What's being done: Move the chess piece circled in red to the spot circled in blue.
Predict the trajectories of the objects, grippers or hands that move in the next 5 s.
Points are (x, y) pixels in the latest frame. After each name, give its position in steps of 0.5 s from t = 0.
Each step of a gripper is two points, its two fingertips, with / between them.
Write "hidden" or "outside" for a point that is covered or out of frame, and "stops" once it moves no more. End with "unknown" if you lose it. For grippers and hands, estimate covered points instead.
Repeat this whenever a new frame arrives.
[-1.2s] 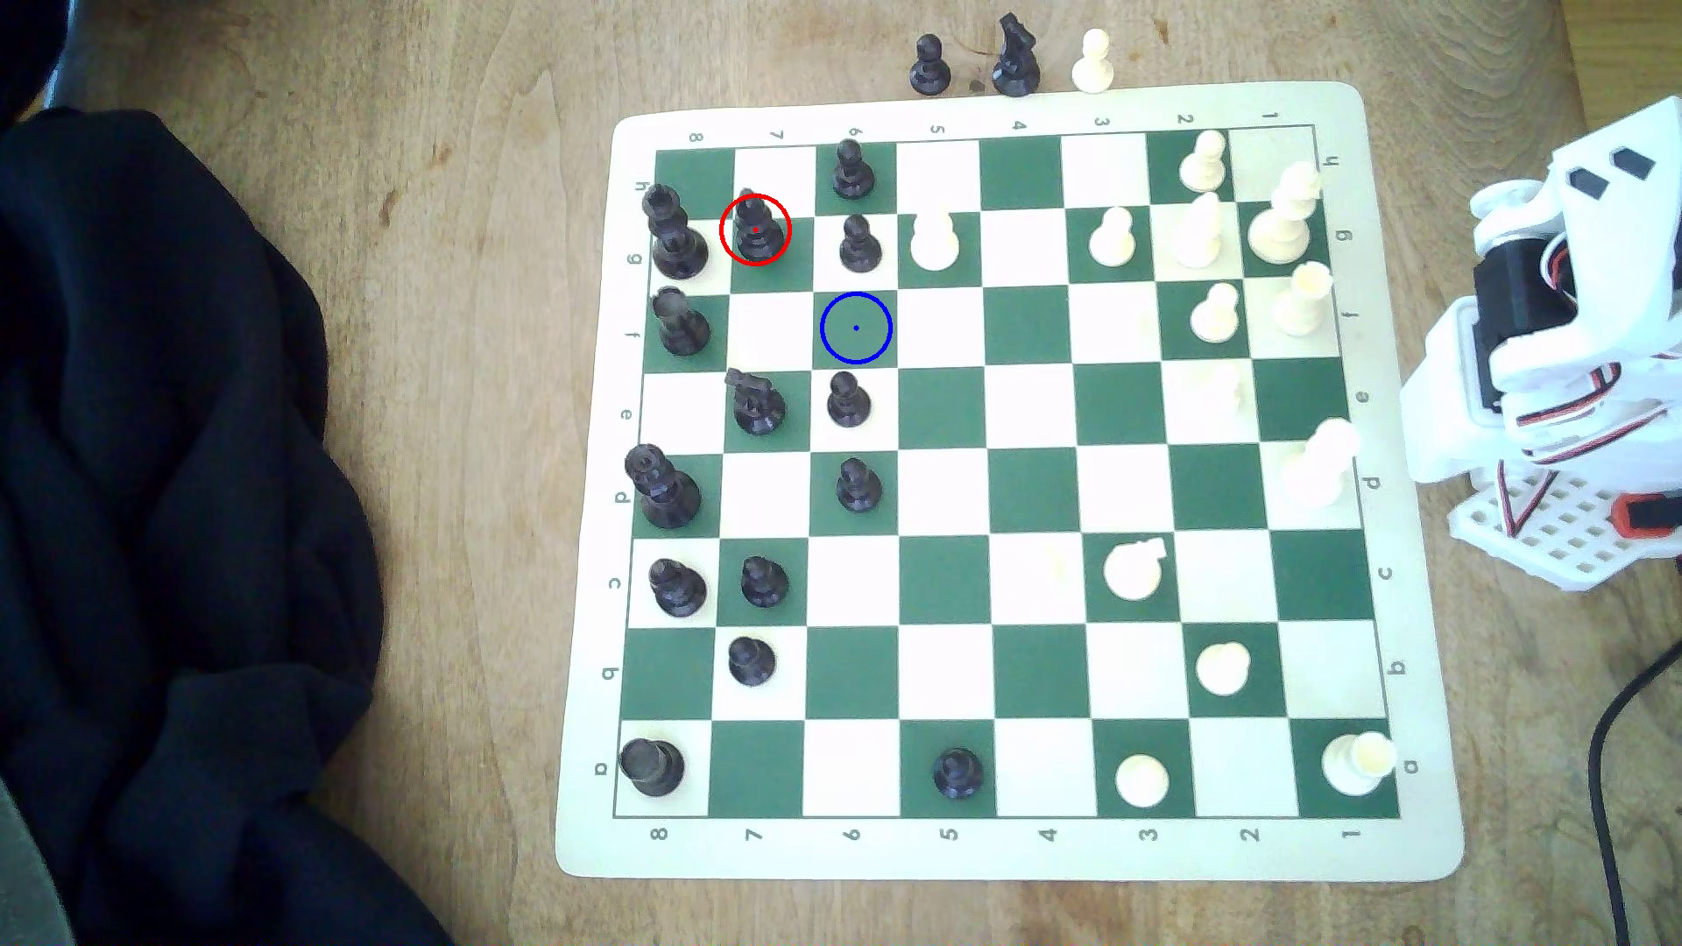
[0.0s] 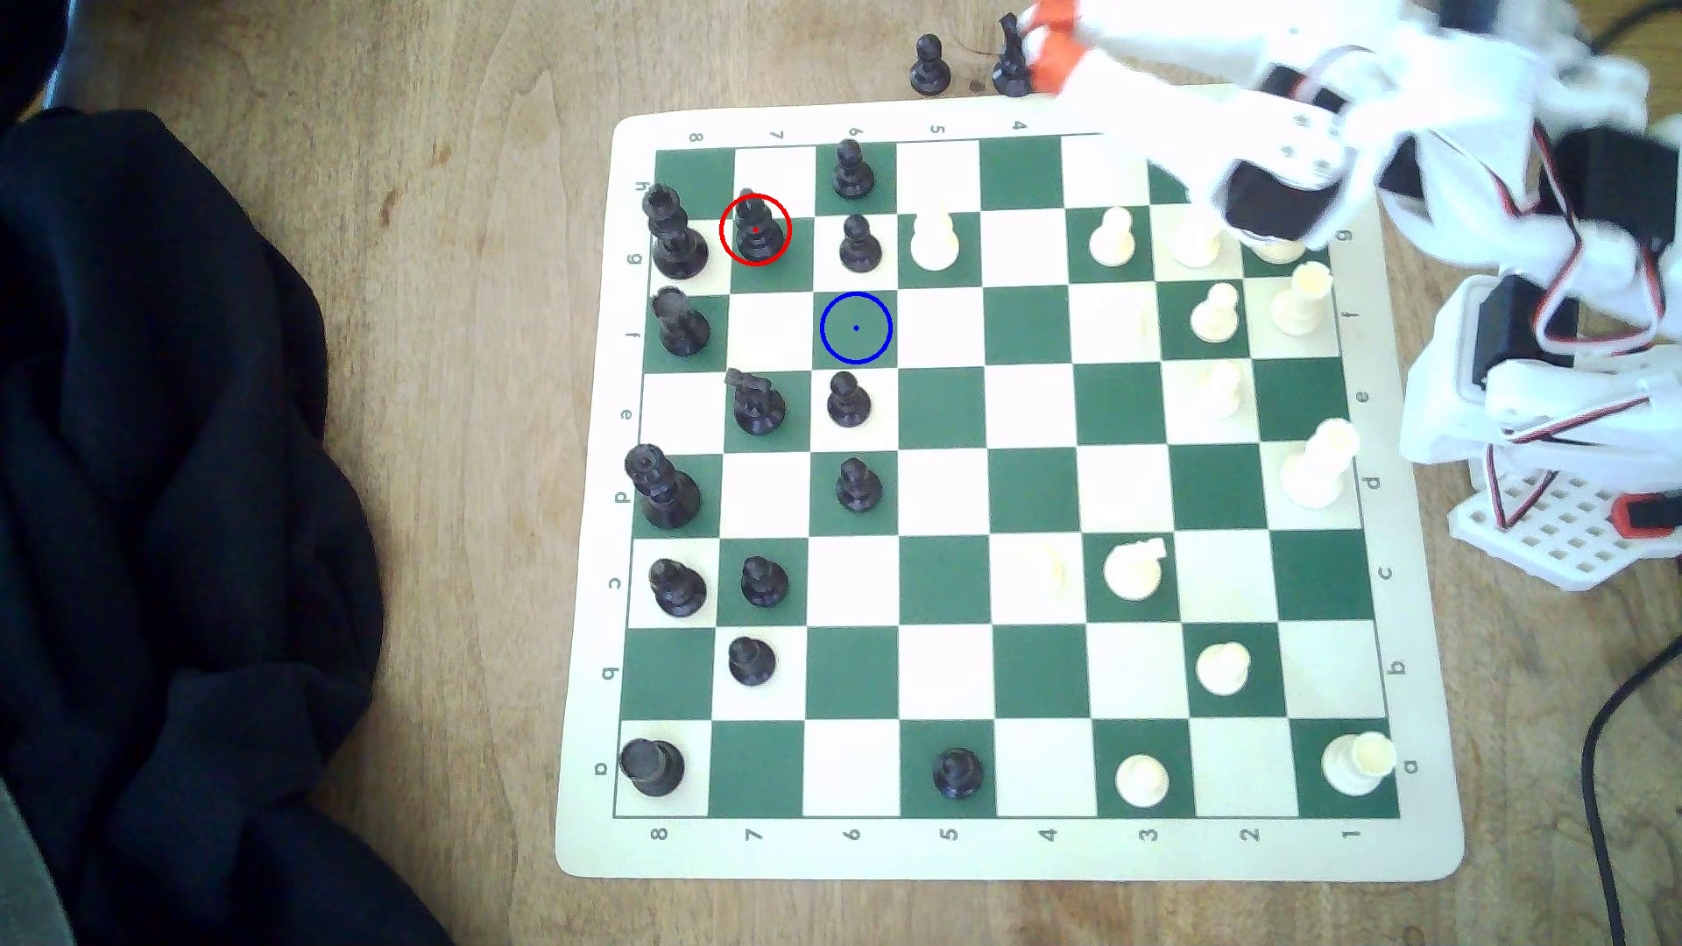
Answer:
black chess bishop: (757, 229) (757, 229) (757, 229) (757, 229) (757, 229) (757, 229) (757, 229) (757, 229) (757, 229) (795, 252) (842, 281)
gripper: (992, 90)/(992, 88) (888, 108)/(889, 108) (802, 111)/(811, 94) (762, 162)/(773, 142) (753, 200)/(764, 176) (731, 204)/(743, 179) (727, 229)/(738, 205) (729, 234)/(740, 211) (738, 234)/(746, 219) (723, 188)/(729, 174) (805, 266)/(810, 249)

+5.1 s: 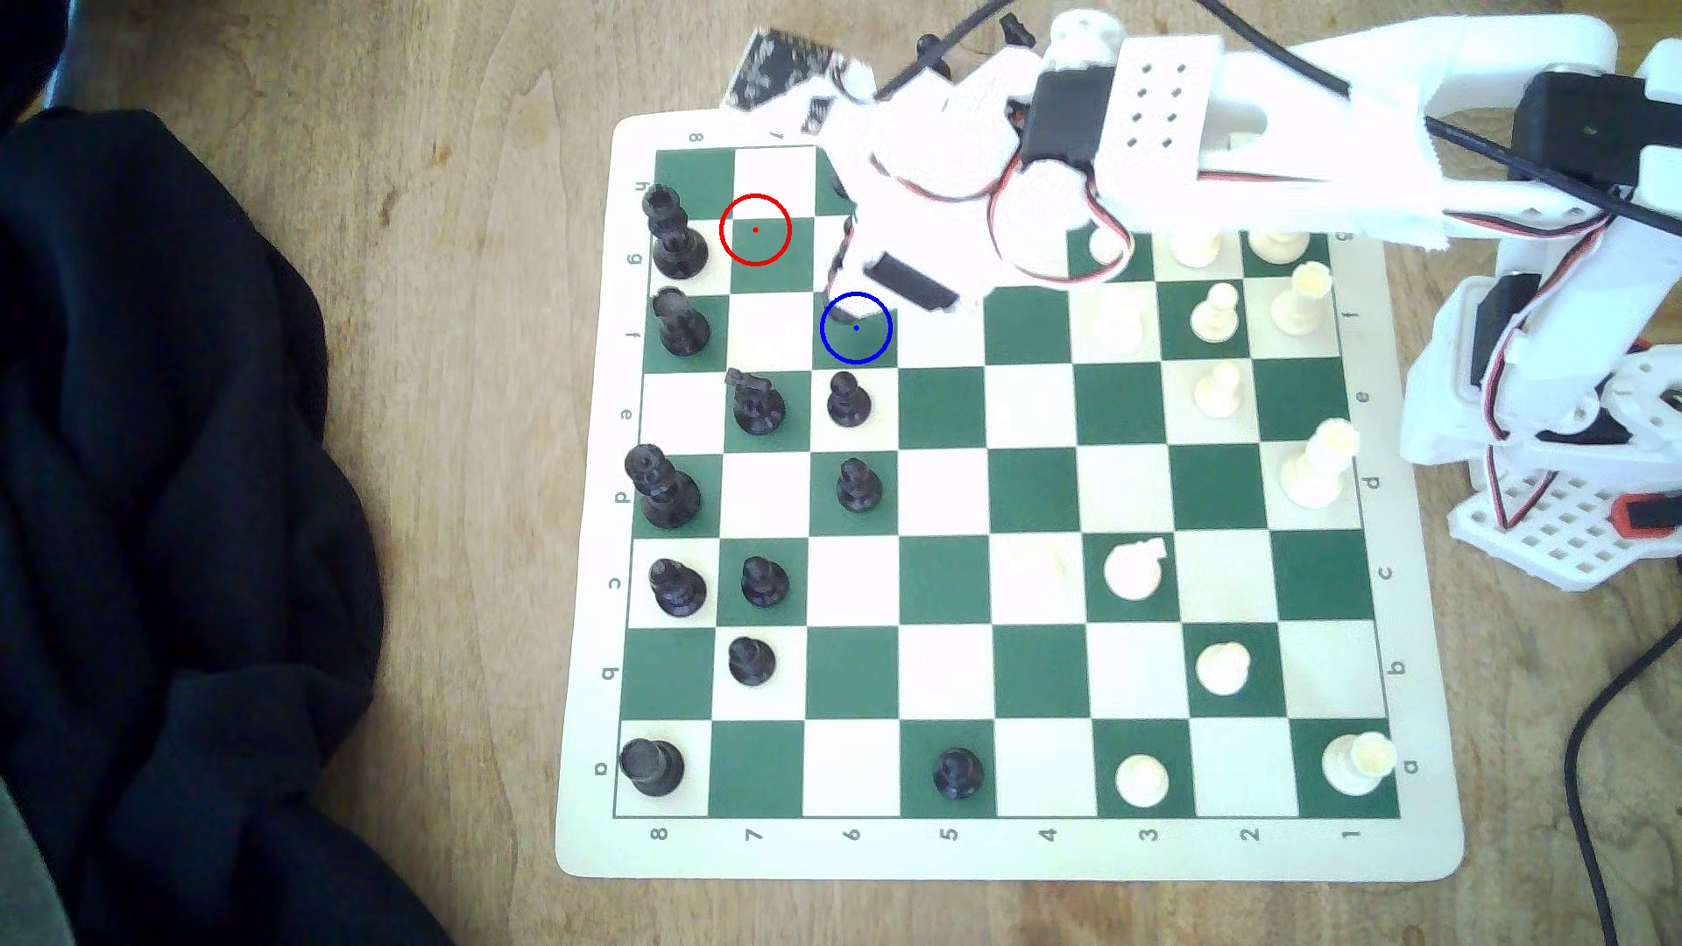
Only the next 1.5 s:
black chess bishop: (851, 286) (855, 305) (857, 319) (857, 321)
gripper: (828, 297)/(832, 281) (829, 308)/(832, 291) (840, 328)/(844, 312) (852, 333)/(860, 299)

